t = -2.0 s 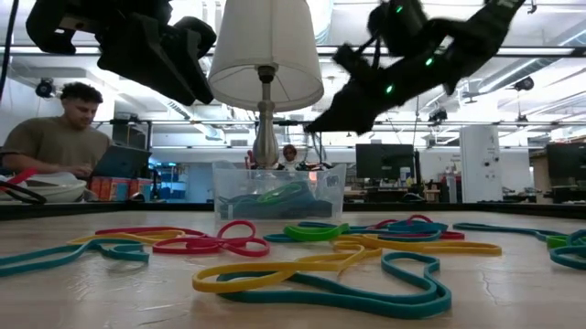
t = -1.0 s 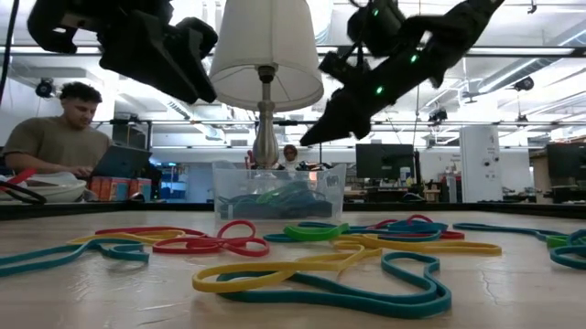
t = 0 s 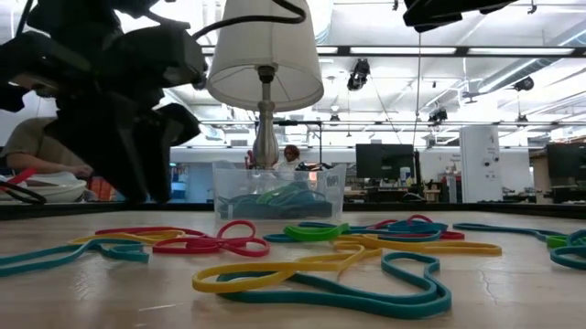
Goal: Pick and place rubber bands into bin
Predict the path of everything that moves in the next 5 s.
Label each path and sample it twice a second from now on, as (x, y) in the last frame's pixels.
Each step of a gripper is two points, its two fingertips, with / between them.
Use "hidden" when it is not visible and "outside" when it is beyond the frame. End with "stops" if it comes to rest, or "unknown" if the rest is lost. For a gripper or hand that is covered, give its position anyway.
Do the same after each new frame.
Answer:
thin red rubber band: (154, 233) (154, 232) (158, 225) (163, 218) (184, 205) (217, 165) (239, 142) (255, 150) (266, 167) (266, 198) (266, 199)
robot's left gripper: (165, 200)/(146, 200) (167, 226)/(151, 228) (158, 229)/(146, 232) (157, 219)/(156, 219) (187, 179)/(187, 179) (226, 108)/(226, 108) (261, 55)/(261, 55) (276, 90)/(276, 90) (268, 120)/(268, 120) (271, 121)/(271, 126) (253, 134)/(253, 140)
robot's right gripper: (425, 16)/(407, 24) (423, 17)/(408, 24) (422, 19)/(410, 25) (422, 20)/(411, 25) (421, 21)/(412, 25) (421, 21)/(412, 25) (421, 20)/(410, 24) (421, 20)/(411, 25) (421, 20)/(411, 25) (429, 35)/(417, 41) (469, 133)/(461, 136)

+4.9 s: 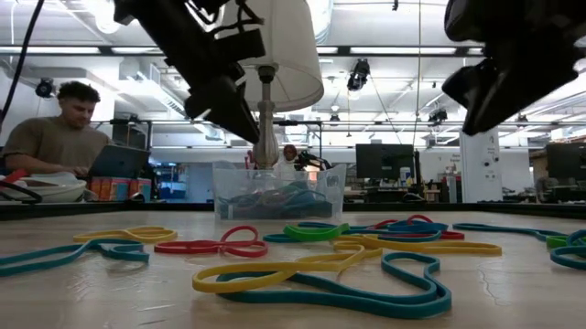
red rubber band: (418, 228) (418, 228) (418, 228) (418, 228) (419, 227) (420, 225) (420, 215) (425, 169) (421, 126) (377, 97) (320, 80)
teal rubber band: (414, 227) (414, 227) (414, 227) (414, 227) (412, 227) (410, 226) (413, 224) (427, 216) (441, 214) (456, 232) (456, 232)
robot's left gripper: (255, 133)/(255, 139) (239, 120)/(237, 125) (235, 119)/(233, 123) (234, 120)/(231, 125) (234, 120)/(231, 125) (233, 121)/(230, 126) (233, 121)/(230, 126) (231, 123)/(228, 129) stops
robot's right gripper: (477, 131)/(468, 135) (460, 142)/(451, 144) (443, 199)/(434, 199) (450, 220)/(442, 220) (444, 232)/(436, 231) (439, 224)/(435, 224) (430, 219)/(430, 219) (413, 157)/(413, 157) (423, 53)/(423, 53) (387, 29)/(387, 29) (340, 33)/(340, 33)

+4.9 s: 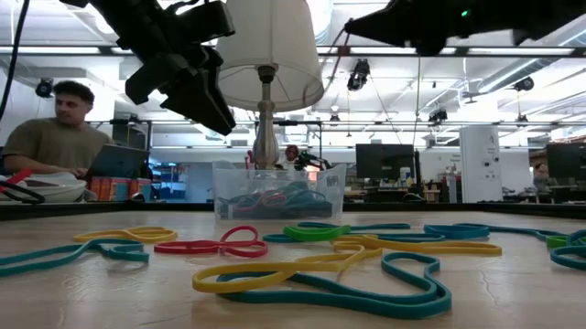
red rubber band: (324, 73) (302, 109) (280, 144) (269, 170) (275, 183) (267, 193) stops
robot's left gripper: (231, 125)/(228, 130) (231, 125)/(228, 130) (226, 131)/(222, 137) (226, 131)/(222, 136) (226, 131)/(222, 136) (225, 133)/(221, 138) (197, 157)/(188, 158) (195, 182)/(181, 182) (195, 204)/(178, 206) (192, 227)/(172, 229) (185, 228)/(165, 230)
robot's right gripper: (344, 30)/(344, 30) (311, 53)/(311, 53) (265, 119)/(265, 119) (269, 136)/(269, 136) (282, 152)/(282, 152) (283, 137)/(280, 140) (366, 92)/(352, 100) outside outside outside outside

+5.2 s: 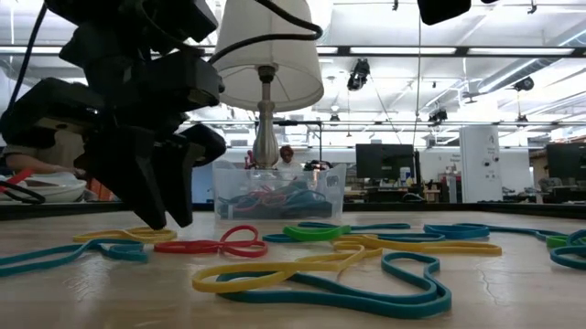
yellow rubber band: (125, 236) (125, 236) (138, 227) (201, 178) (249, 114) (264, 122) (268, 148) (269, 162) (277, 178) (283, 190) (283, 190)
robot's left gripper: (185, 223)/(165, 225) (179, 235)/(163, 238) (177, 226)/(176, 226) (235, 153)/(235, 153) (270, 81)/(270, 81) (275, 103)/(275, 103) (278, 129)/(278, 129) (278, 132)/(279, 138) (279, 128)/(280, 134) (276, 90)/(274, 95) outside
robot's right gripper: outside outside outside outside outside outside outside outside (503, 27)/(482, 35) (475, 129)/(462, 132) (442, 179)/(433, 180)

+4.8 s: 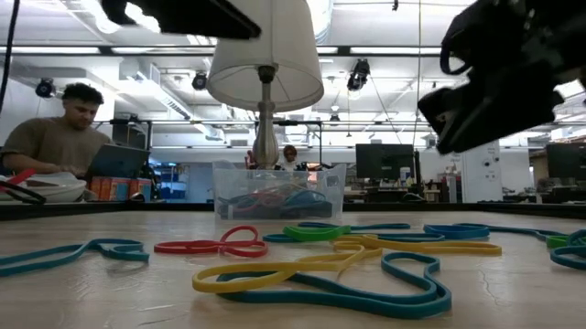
teal rubber band: (456, 232) (456, 232) (456, 232) (451, 232) (448, 232) (443, 232) (442, 231) (421, 217) (385, 188) (316, 95) (303, 132)
robot's left gripper: (258, 35)/(251, 36) outside outside outside outside outside outside stops
robot's right gripper: (450, 152)/(440, 154) (421, 213)/(414, 212) (429, 234)/(421, 232) (426, 231)/(418, 229) (420, 230)/(413, 227) (417, 228)/(410, 225) (418, 229)/(411, 226) (419, 230)/(419, 230) (374, 168)/(374, 168) (311, 85)/(311, 85) (291, 112)/(291, 112)

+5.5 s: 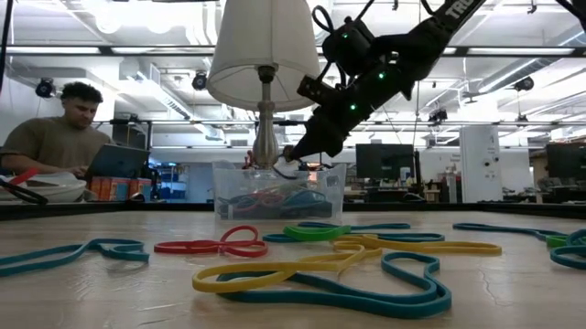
teal rubber band: (290, 169) (291, 190) stops
twisted red rubber band: (213, 244) (213, 244) (213, 244) (213, 244) (213, 244) (213, 244) (213, 244) (212, 242) (217, 232) (231, 199) (262, 125)
robot's left gripper: outside outside (212, 17)/(195, 18) (212, 17)/(196, 17) (199, 42)/(179, 42) (214, 122)/(192, 128) (256, 206)/(237, 212) (251, 237)/(232, 241) (240, 237)/(238, 238) (270, 179)/(270, 179) (281, 74)/(281, 74)
robot's right gripper: (290, 157)/(290, 156) (290, 160)/(292, 158) (310, 135)/(308, 134) (416, 146)/(408, 150) (471, 181)/(455, 185) (471, 180)/(455, 184) (480, 195)/(465, 197) stops

